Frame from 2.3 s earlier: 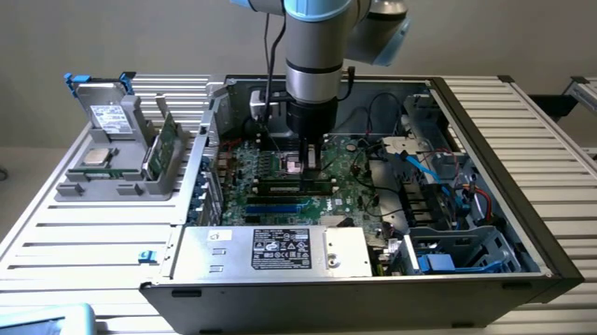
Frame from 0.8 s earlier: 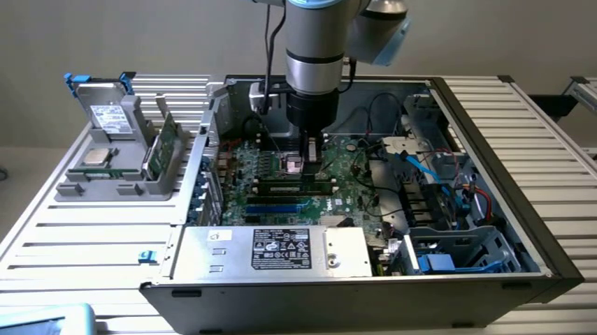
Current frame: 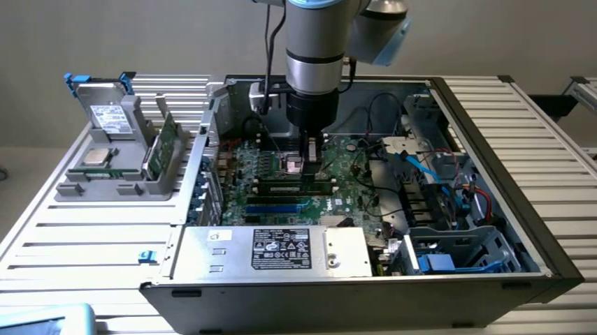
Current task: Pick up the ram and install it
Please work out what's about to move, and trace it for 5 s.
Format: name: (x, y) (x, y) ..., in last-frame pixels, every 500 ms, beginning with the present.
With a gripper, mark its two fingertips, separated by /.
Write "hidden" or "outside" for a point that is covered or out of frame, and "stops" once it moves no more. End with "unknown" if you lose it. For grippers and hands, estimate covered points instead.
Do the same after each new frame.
gripper: (307, 173)/(308, 181) (308, 176)/(308, 178) (309, 177)/(309, 177) (314, 177)/(314, 177) (318, 178)/(318, 178) (319, 180)/(319, 180) stops

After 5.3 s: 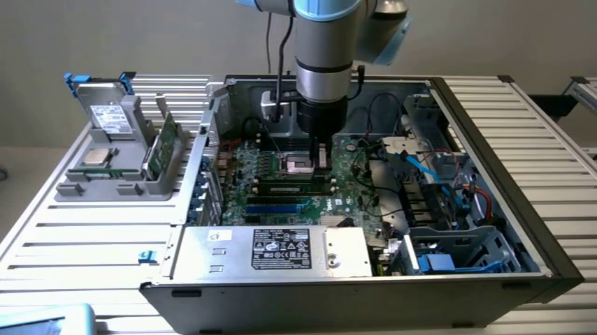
gripper: (318, 182)/(318, 182) (309, 180)/(309, 180) (297, 180)/(297, 180) (291, 180)/(291, 181) (290, 181)/(290, 181) (290, 182)/(290, 182) (290, 183)/(290, 183) (290, 184)/(290, 184) (291, 178)/(291, 178) (295, 173)/(295, 174) (300, 172)/(300, 172)

